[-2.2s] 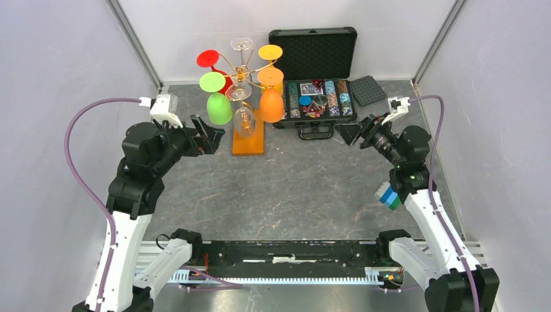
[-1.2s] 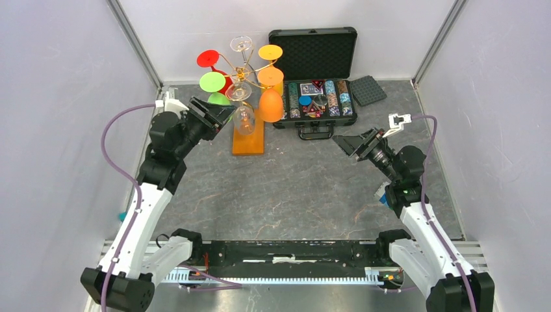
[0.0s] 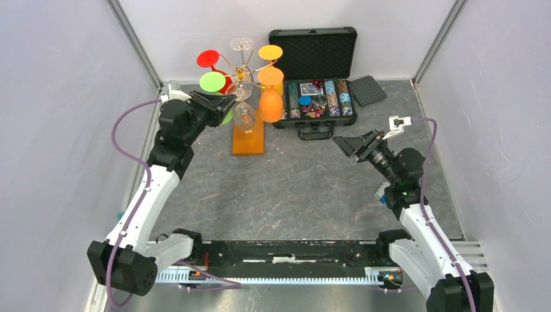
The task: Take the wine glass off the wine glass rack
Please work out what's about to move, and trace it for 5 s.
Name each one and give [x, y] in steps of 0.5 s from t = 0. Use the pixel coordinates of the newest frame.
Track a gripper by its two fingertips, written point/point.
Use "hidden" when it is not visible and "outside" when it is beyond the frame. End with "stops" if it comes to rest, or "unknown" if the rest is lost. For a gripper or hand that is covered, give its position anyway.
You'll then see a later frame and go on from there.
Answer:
robot's left gripper: [233, 98]/[234, 95] [231, 99]/[233, 94] [231, 99]/[232, 97] [229, 97]/[230, 93] [224, 97]/[226, 91] [226, 92]/[228, 87] [234, 89]/[235, 86] [236, 90]/[236, 90] [231, 90]/[231, 90] [225, 87]/[225, 87] [234, 82]/[234, 82]

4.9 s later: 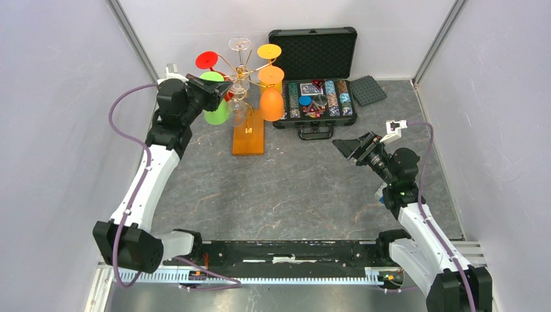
clear wine glass: [238, 107] [246, 102] [251, 106] [257, 129] [274, 159] [276, 160] [277, 164] [282, 162] [294, 150] [304, 142] [297, 140]
robot's left gripper: [231, 83]/[231, 83] [241, 79]/[241, 79] [242, 82]/[242, 82] [248, 111]/[248, 111] [265, 136]/[265, 136] [266, 141]/[266, 141] [269, 146]/[269, 146] [269, 146]/[269, 146] [266, 150]/[267, 136] [269, 152]/[270, 142] [273, 151]/[273, 141]
robot's right gripper: [334, 140]/[343, 143] [333, 142]/[342, 144] [326, 147]/[333, 141] [294, 163]/[300, 146] [287, 160]/[299, 150] [291, 165]/[300, 146] [273, 165]/[276, 150] [270, 158]/[270, 158] [303, 133]/[303, 133] [320, 118]/[320, 118] [311, 114]/[311, 114]

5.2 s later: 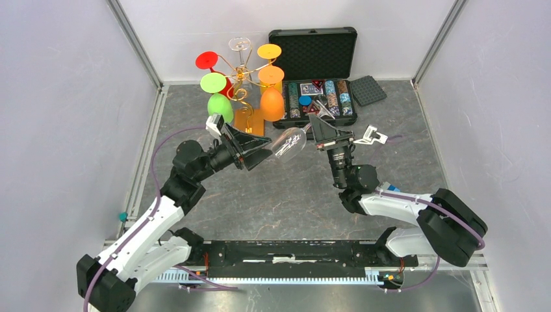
clear wine glass: [295, 139] [292, 134] [287, 134] [288, 133] [290, 133] [292, 133] [291, 133] [288, 134] [287, 135] [275, 139] [228, 154]
robot's left gripper: [272, 150]/[271, 139] [267, 151]/[267, 141] [269, 146]/[268, 139] [264, 140]/[264, 139] [265, 135]/[264, 135] [269, 134]/[268, 133] [269, 133]/[269, 132] [269, 134]/[269, 134] [269, 134]/[269, 134] [262, 128]/[262, 128] [229, 150]/[229, 150]
robot's right gripper: [311, 114]/[311, 114] [310, 110]/[310, 110] [300, 111]/[300, 111] [301, 113]/[301, 113] [309, 116]/[308, 116] [311, 115]/[311, 115] [310, 116]/[310, 116] [307, 118]/[307, 118] [303, 122]/[303, 124] [310, 129]/[307, 132] [307, 159]/[311, 162]

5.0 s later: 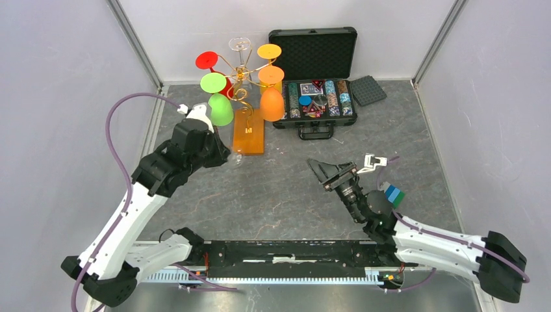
clear wine glass: [226, 155] [201, 176] [198, 180] stops
green wine glass: [218, 102] [218, 102] [218, 102] [218, 102] [218, 102] [218, 102] [217, 101] [215, 100] [210, 100] [204, 93] [206, 87]
robot's left gripper: [228, 151]/[228, 151] [206, 171]/[206, 171] [210, 175]/[210, 175] [198, 169]/[210, 167] [188, 143]/[211, 139] [183, 103]/[207, 90] [196, 92]/[202, 82] [208, 90]/[210, 86] [210, 90]/[210, 90] [203, 80]/[203, 80] [202, 72]/[202, 72]
robot's right gripper: [308, 159]/[311, 162] [331, 158]/[339, 162] [335, 157]/[347, 162] [333, 160]/[346, 164] [329, 163]/[343, 167] [330, 164]/[345, 168] [325, 164]/[339, 167] [326, 162]/[340, 165] [335, 158]/[348, 162] stops

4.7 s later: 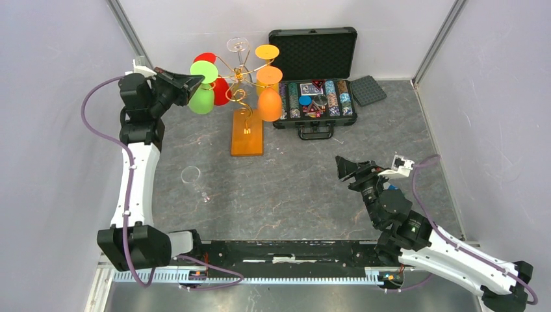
green wine glass: [202, 90] [208, 85] [213, 88] [207, 92] [211, 92] [243, 98] [267, 110] [276, 122] [278, 132] [292, 125] [285, 116]
robot's left gripper: [201, 76]/[201, 76] [207, 70]/[207, 70] [212, 81]/[212, 81] [206, 98]/[206, 98] [198, 90]/[198, 90] [228, 96]/[228, 96] [247, 104]/[247, 104] [242, 115]/[242, 115] [239, 120]/[239, 120] [253, 122]/[233, 113] [240, 109]/[243, 116]
robot's right gripper: [337, 156]/[350, 161] [337, 156]/[350, 161] [330, 159]/[345, 162] [317, 164]/[332, 163] [301, 159]/[312, 151] [309, 147]/[320, 133] [304, 146]/[314, 129] [292, 153]/[298, 131] [295, 156]/[295, 156] [299, 155]/[299, 155] [295, 138]/[295, 138]

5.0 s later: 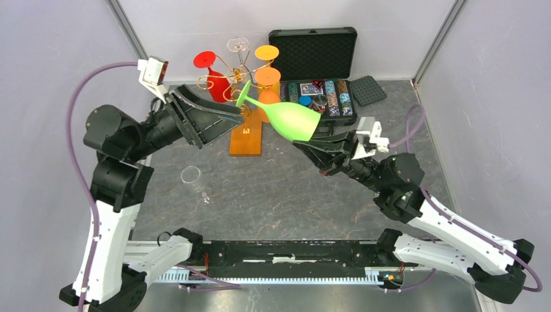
green wine glass: [284, 116] [269, 164] [260, 184] [256, 186] [252, 187] [247, 187] [243, 187] stops
robot's left gripper: [239, 109]/[243, 116] [199, 108]/[224, 106] [183, 104]/[211, 94] [168, 93]/[197, 82] [174, 95]/[203, 85] [174, 95]/[203, 85] [173, 95]/[202, 85] [169, 95]/[198, 85] [168, 95]/[197, 84] [168, 96]/[198, 86] [187, 107]/[215, 102]
robot's right gripper: [294, 139]/[294, 139] [283, 172]/[283, 172] [263, 198]/[263, 198] [258, 197]/[258, 197] [255, 200]/[256, 197] [248, 193]/[248, 193] [240, 193]/[240, 193] [238, 195]/[239, 193] [231, 190]/[236, 177] [257, 145]/[270, 133] [285, 82]/[296, 85]

